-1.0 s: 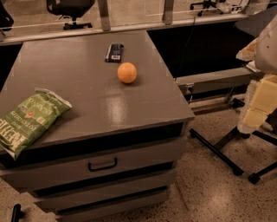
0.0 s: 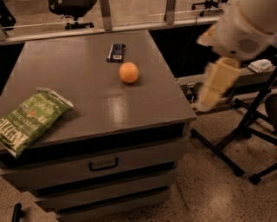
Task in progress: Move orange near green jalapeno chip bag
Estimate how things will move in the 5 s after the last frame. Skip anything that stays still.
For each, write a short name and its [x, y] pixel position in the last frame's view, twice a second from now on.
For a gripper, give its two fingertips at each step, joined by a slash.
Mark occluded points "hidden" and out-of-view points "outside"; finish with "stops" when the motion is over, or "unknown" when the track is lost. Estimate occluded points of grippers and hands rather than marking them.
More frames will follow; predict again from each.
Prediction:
orange: [127, 73] [127, 73] [127, 73] [127, 73] [126, 74] [124, 76] [113, 83] [99, 92] [84, 101] [81, 105] [81, 107]
robot gripper: [202, 108]/[199, 41] [157, 94]/[157, 36] [135, 88]/[140, 40] [125, 87]/[135, 48] [121, 86]/[129, 56] [119, 86]/[124, 65] [109, 92]/[111, 74] [96, 103]/[95, 83] [82, 113]/[80, 91] [80, 118]/[77, 95] [81, 122]/[76, 92]

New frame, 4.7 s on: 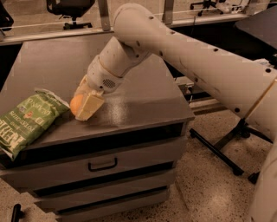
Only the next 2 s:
robot gripper: [80, 118]/[77, 95] [81, 124]/[75, 91] [87, 123]/[79, 78] [100, 120]/[90, 64] [122, 119]/[109, 59]

